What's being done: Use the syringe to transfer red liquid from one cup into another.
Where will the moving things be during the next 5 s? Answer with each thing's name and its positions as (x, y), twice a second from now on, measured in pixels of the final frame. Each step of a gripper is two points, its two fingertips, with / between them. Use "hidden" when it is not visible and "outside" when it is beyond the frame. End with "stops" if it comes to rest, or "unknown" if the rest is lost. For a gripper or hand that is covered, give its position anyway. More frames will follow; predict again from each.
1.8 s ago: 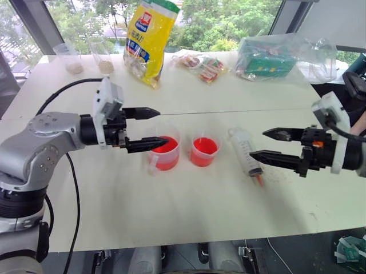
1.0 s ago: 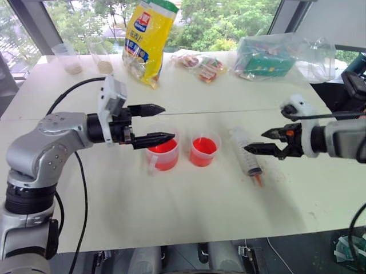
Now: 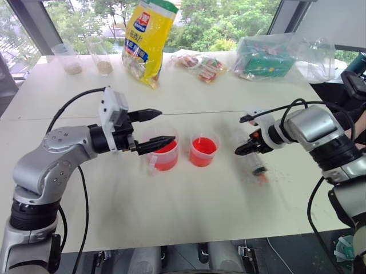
clear plastic syringe: (249, 153) (237, 105) (210, 76) (172, 93) (158, 124) (159, 127) (160, 130) (161, 130) (161, 129) (162, 126) (161, 124)
left gripper: (162, 112)/(176, 138) (151, 96)/(164, 122) (134, 77)/(148, 102) (122, 64)/(137, 89) (131, 70)/(145, 96) (139, 77)/(151, 104) (147, 84)/(156, 112) (157, 96)/(162, 109) (162, 100)/(165, 104) (162, 95)/(165, 99) (161, 91)/(164, 95)
right gripper: (242, 147)/(234, 152) (232, 100)/(224, 105) (208, 71)/(197, 76) (172, 88)/(159, 96) (160, 117)/(147, 130) (161, 120)/(149, 133) (162, 122)/(150, 136) (162, 123)/(151, 136) (163, 121)/(151, 134) stops

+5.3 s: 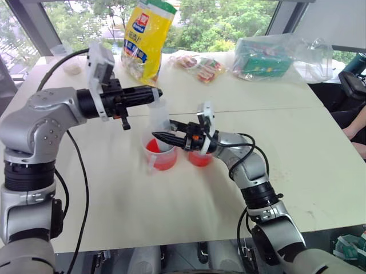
clear plastic syringe: (161, 124) (159, 100) (173, 97) (193, 99) (213, 102) (213, 103) (212, 105) (211, 107) (211, 111) (215, 107) (221, 108)
left gripper: (160, 90)/(163, 93) (130, 95)/(144, 116) (147, 83)/(160, 107) (172, 68)/(183, 95) (197, 53)/(206, 83) (208, 61)/(216, 84) (214, 68)/(220, 82) (219, 75)/(225, 80) (218, 81)/(222, 88) (207, 71)/(214, 89) (156, 52)/(169, 72)
right gripper: (163, 120)/(152, 133) (160, 96)/(148, 107) (174, 94)/(161, 104) (194, 97)/(181, 106) (214, 99)/(201, 107) (213, 100)/(200, 108) (212, 101)/(199, 110) (212, 102)/(198, 111) (213, 103)/(199, 112) (217, 99)/(202, 107) (223, 99)/(209, 106)

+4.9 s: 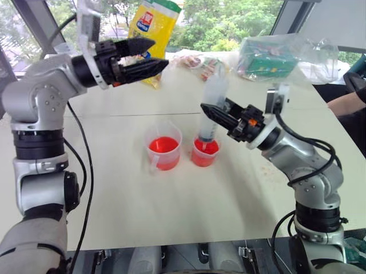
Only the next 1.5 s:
clear plastic syringe: (212, 106) (256, 113) (259, 138) (256, 150)
left gripper: (156, 42)/(169, 62) (156, 93)/(168, 114) (160, 108)/(171, 132) (162, 112)/(174, 136)
right gripper: (215, 96)/(200, 104) (255, 110)/(246, 113) (254, 132)/(246, 135) (252, 142)/(244, 144)

